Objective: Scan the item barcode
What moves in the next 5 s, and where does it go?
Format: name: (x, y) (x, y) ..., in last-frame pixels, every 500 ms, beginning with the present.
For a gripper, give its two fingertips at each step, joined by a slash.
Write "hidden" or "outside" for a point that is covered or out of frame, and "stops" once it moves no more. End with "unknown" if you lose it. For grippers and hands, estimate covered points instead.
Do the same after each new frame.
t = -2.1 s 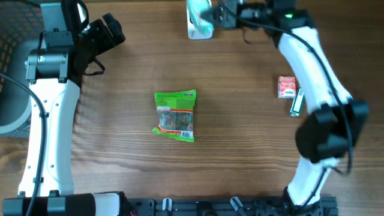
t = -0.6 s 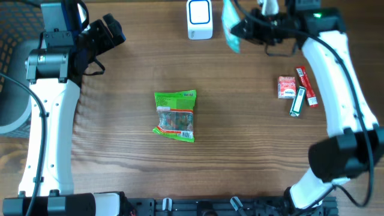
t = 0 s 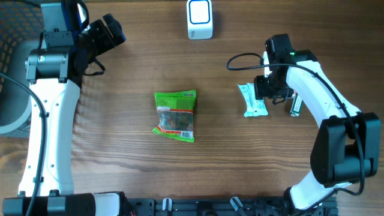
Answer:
light teal wipes packet: (253, 100) (259, 105) (263, 109) (269, 107) (277, 105) stops
green snack bag: (175, 115) (175, 115) (175, 115) (175, 115) (175, 115) (175, 115) (175, 115) (176, 118) (181, 128) (192, 135) (199, 129)
left gripper: (110, 15)/(124, 38) (110, 15)/(124, 38) (110, 15)/(124, 38) (110, 15)/(124, 38) (110, 15)/(124, 38) (125, 47)/(133, 67) (147, 90)/(147, 105) (164, 119)/(158, 130) (165, 125)/(159, 136) (170, 138)/(165, 149) (172, 132)/(169, 145)
right gripper: (257, 88)/(257, 97) (255, 95)/(255, 104) (246, 102)/(247, 112) (219, 108)/(222, 118) (184, 115)/(189, 126) (179, 108)/(189, 119) (178, 96)/(191, 107) (180, 96)/(188, 105) (189, 104)/(191, 113) (189, 103)/(192, 110) (203, 100)/(205, 108)

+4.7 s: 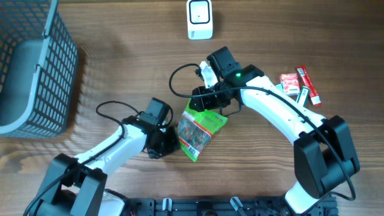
green snack bag: (199, 129) (199, 129) (203, 126) (200, 129) (197, 130) (195, 131) (195, 131) (191, 130) (187, 133) (199, 131) (199, 132)
left gripper: (178, 138)/(174, 149) (168, 128)/(166, 142) (181, 127)/(177, 139) (183, 124)/(179, 136) (182, 122)/(177, 134) (179, 121)/(174, 133) (177, 123)/(172, 135) (178, 125)/(172, 137) (177, 126)/(171, 138) (165, 121)/(157, 134) (182, 123)/(178, 137)
right gripper: (191, 101)/(194, 109) (211, 98)/(212, 107) (209, 111)/(212, 119) (205, 119)/(207, 124) (202, 123)/(204, 127) (200, 125)/(202, 129) (199, 125)/(201, 130) (188, 125)/(190, 130) (183, 128)/(186, 133) (200, 128)/(202, 132) (201, 128)/(203, 133)

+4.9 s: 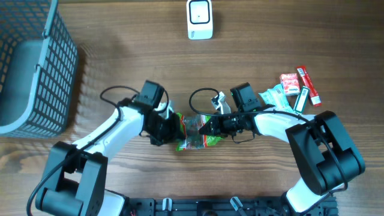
green snack bag: (199, 131) (202, 135) (205, 138) (209, 122) (196, 93) (173, 37) (178, 25) (183, 12) (187, 7) (189, 12) (196, 26)
left gripper: (182, 124)/(178, 138) (181, 121)/(178, 135) (181, 119)/(178, 131) (172, 114)/(169, 126) (113, 74)/(125, 91) (116, 64)/(128, 84) stops
right gripper: (200, 128)/(202, 132) (204, 131)/(206, 135) (207, 134)/(210, 138) (213, 116)/(216, 121) (204, 92)/(208, 97) (185, 42)/(188, 45) (186, 29)/(190, 30) (188, 15)/(192, 16) (189, 9)/(193, 9) (189, 13)/(194, 13) (197, 29)/(201, 30)

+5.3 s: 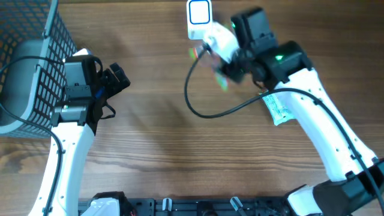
green snack bag: (215, 59) (232, 95) (236, 102) stops
right gripper: (218, 66)/(223, 70) (224, 90)/(230, 98) (224, 94)/(231, 103) (222, 92)/(230, 104) (221, 91)/(230, 104) (238, 79)/(246, 107) (289, 111)/(331, 110) (292, 111)/(337, 106) (283, 106)/(322, 103) (276, 109)/(313, 107) (274, 110)/(311, 107)

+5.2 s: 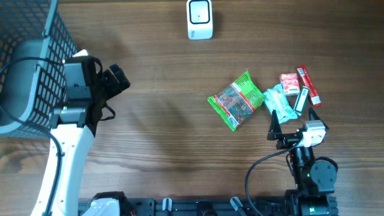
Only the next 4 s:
left gripper: (116, 65)/(129, 85) (53, 128)/(91, 113) (39, 145)/(79, 139) (70, 108)/(106, 107) (87, 115)/(121, 110) (91, 115)/(127, 112) stops

